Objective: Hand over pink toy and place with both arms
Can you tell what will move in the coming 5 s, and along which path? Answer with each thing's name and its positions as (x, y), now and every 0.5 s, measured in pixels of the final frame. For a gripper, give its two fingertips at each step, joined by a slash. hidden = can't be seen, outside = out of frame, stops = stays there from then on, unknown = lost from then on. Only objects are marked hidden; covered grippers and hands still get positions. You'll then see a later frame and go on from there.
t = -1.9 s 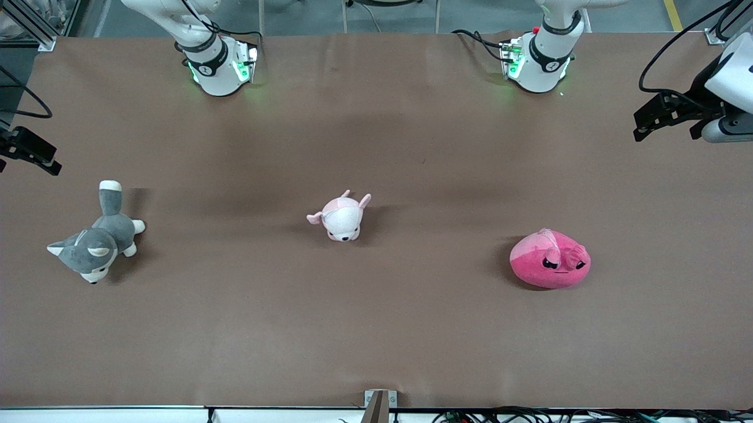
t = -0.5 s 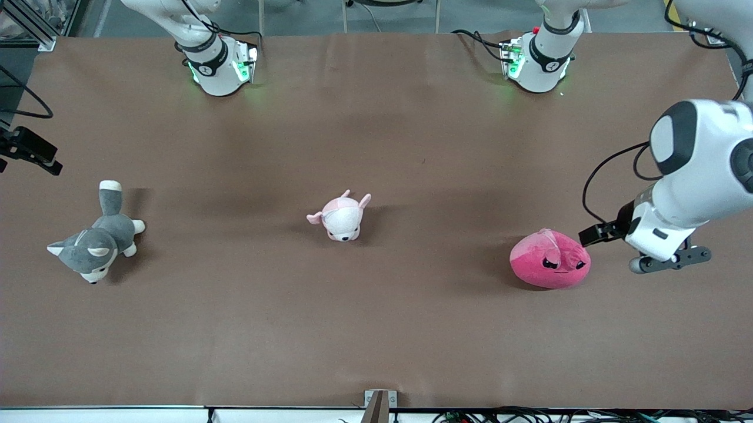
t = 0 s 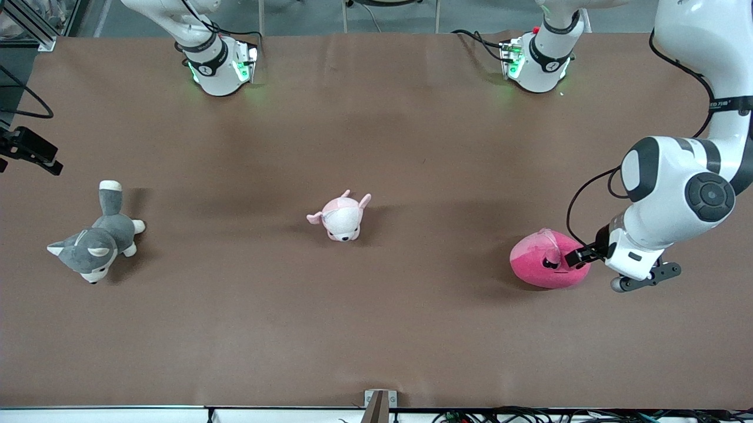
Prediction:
bright pink round plush toy: (549, 258) (547, 259) (506, 248) (439, 221) (375, 204) (313, 190) (283, 183) stops
robot's left gripper: (571, 264)/(598, 255) (571, 263)/(578, 260) (531, 246)/(535, 245) (458, 210)/(462, 209) (370, 176)/(373, 176) (294, 164)/(297, 163) (282, 164)/(285, 163) stops
robot's right gripper: (8, 168)/(59, 171) (11, 166)/(62, 169) (18, 167)/(69, 169) (71, 169)/(104, 166) (140, 171)/(162, 163) (181, 168)/(201, 162) (206, 177)/(227, 172) (224, 171)/(245, 166) (230, 168)/(251, 165) (234, 166)/(255, 162) (249, 162)/(259, 160)

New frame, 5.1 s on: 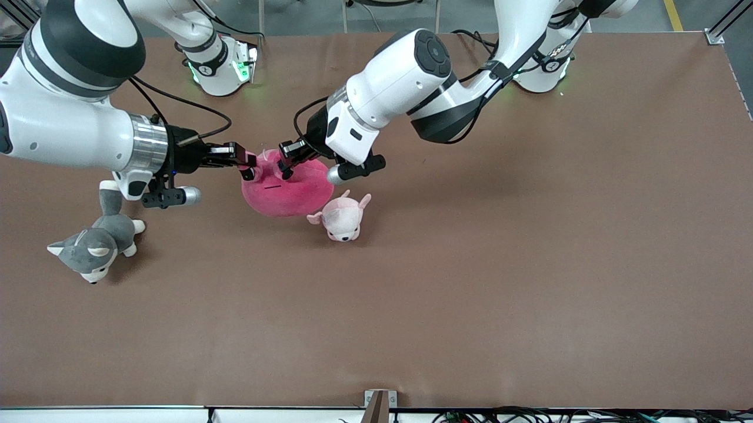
bright pink round plush toy: (287, 184) (265, 189) (253, 192) (223, 209) (210, 224) (218, 233) (215, 234) stops
robot's left gripper: (280, 168)/(283, 167) (280, 172)/(288, 170) (287, 193)/(316, 184) (393, 247)/(424, 229) (524, 230)/(562, 214) (604, 190)/(655, 182) (644, 145)/(697, 140) stops
robot's right gripper: (252, 162)/(256, 161) (252, 162)/(255, 161) (243, 165)/(247, 164) (204, 192)/(206, 192) (187, 210)/(189, 210) (194, 214)/(195, 214) (193, 215)/(195, 214) (195, 216)/(197, 215) (186, 222)/(195, 217) (122, 225)/(147, 215) (59, 207)/(100, 201)

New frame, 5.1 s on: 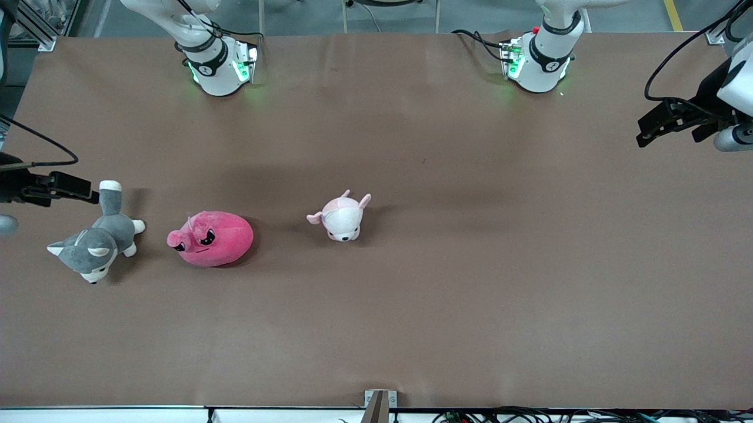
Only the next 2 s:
robot's right gripper: (52, 201)/(97, 198) (7, 189)/(57, 192) outside/(46, 179) (13, 161)/(62, 164) (12, 161)/(61, 163)

